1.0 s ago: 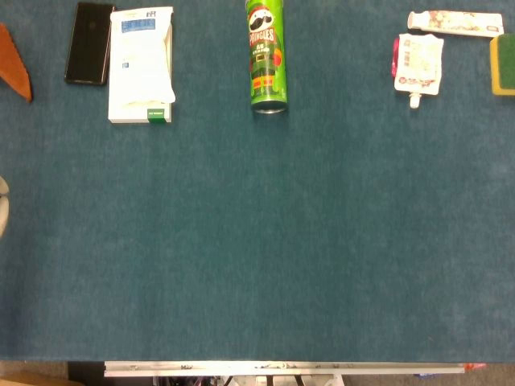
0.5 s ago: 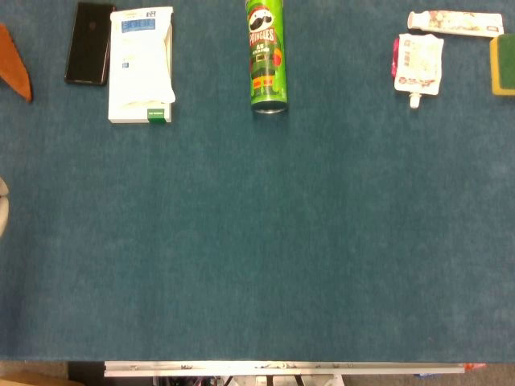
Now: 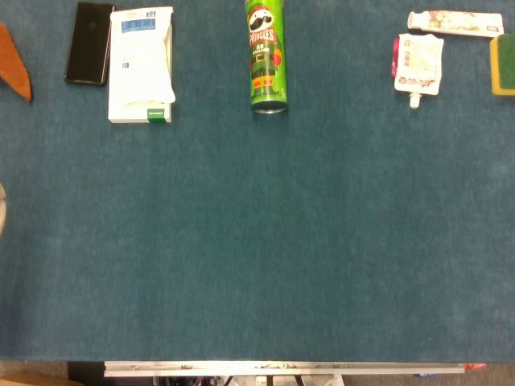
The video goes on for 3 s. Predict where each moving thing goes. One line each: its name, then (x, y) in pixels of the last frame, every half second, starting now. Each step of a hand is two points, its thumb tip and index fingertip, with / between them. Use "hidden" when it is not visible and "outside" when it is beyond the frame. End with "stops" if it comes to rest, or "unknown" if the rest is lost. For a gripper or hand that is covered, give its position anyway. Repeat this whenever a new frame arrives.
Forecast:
right robot hand: outside outside outside (503, 227)/(513, 185) (492, 231)/(513, 187) (462, 269)/(484, 223) (498, 318)/(468, 279)

